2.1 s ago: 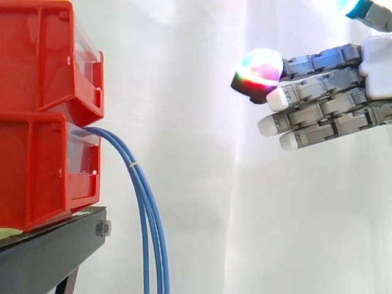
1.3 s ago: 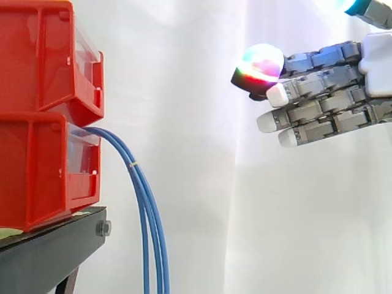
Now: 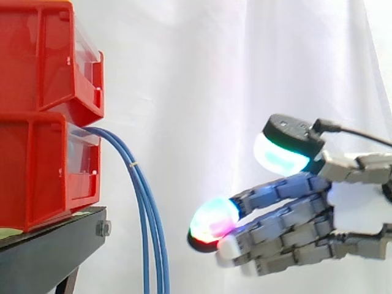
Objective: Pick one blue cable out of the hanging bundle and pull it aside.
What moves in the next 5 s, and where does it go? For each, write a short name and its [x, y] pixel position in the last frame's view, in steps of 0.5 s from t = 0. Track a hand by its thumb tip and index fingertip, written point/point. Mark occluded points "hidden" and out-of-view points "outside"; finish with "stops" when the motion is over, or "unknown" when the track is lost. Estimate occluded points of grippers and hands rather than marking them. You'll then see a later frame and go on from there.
blue cable: [147, 190] [147, 190] [147, 190] [150, 190] [162, 186] [199, 169] [215, 163] [222, 160] [221, 158] [219, 160] [223, 162]
tied blue cable bundle: [141, 193] [141, 193] [141, 193] [145, 193] [157, 188] [194, 169] [211, 163] [217, 158] [209, 156] [203, 161] [209, 165]
five-fingered robot hand: [276, 157]/[211, 221] [197, 206]/[130, 273] [187, 198]/[122, 265] [189, 189]/[126, 248] [199, 159]/[138, 214] [214, 143]/[169, 166] [216, 123]/[180, 153] [218, 118]/[189, 148] [224, 120]/[190, 144] [225, 116]/[186, 146] [219, 117]/[192, 152]

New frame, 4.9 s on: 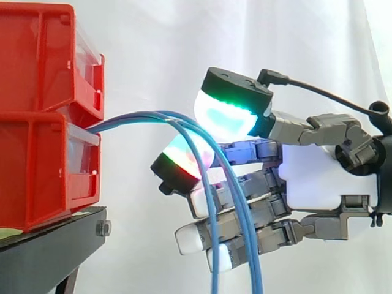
blue cable: [224, 161] [223, 164] [216, 165] [213, 161] [224, 162] [224, 161] [224, 159] [240, 157] [251, 153] [249, 146] [242, 140]
tied blue cable bundle: [211, 164] [197, 168] [194, 170] [189, 165] [193, 165] [193, 164] [194, 162] [198, 168] [192, 176] [174, 184] [154, 189]
five-fingered robot hand: [219, 118]/[192, 151] [220, 114]/[191, 156] [222, 137]/[189, 159] [225, 144]/[185, 152] [218, 126]/[186, 151] [219, 127]/[185, 149] [221, 127]/[184, 146] [243, 133]/[198, 148] [243, 121]/[207, 148] [238, 111]/[210, 144] [239, 110]/[212, 140]

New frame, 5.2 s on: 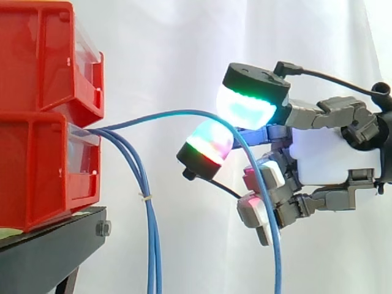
blue cable: [239, 138] [237, 136] [234, 133] [231, 128] [232, 125] [238, 128] [247, 135] [250, 144] [246, 148] stops
five-fingered robot hand: [240, 110]/[213, 138] [244, 113]/[212, 136] [246, 113]/[211, 132] [247, 107]/[210, 125] [250, 105]/[212, 121] [253, 105]/[216, 123] [256, 110]/[219, 128] [262, 122]/[224, 141] [268, 140]/[228, 158] stops

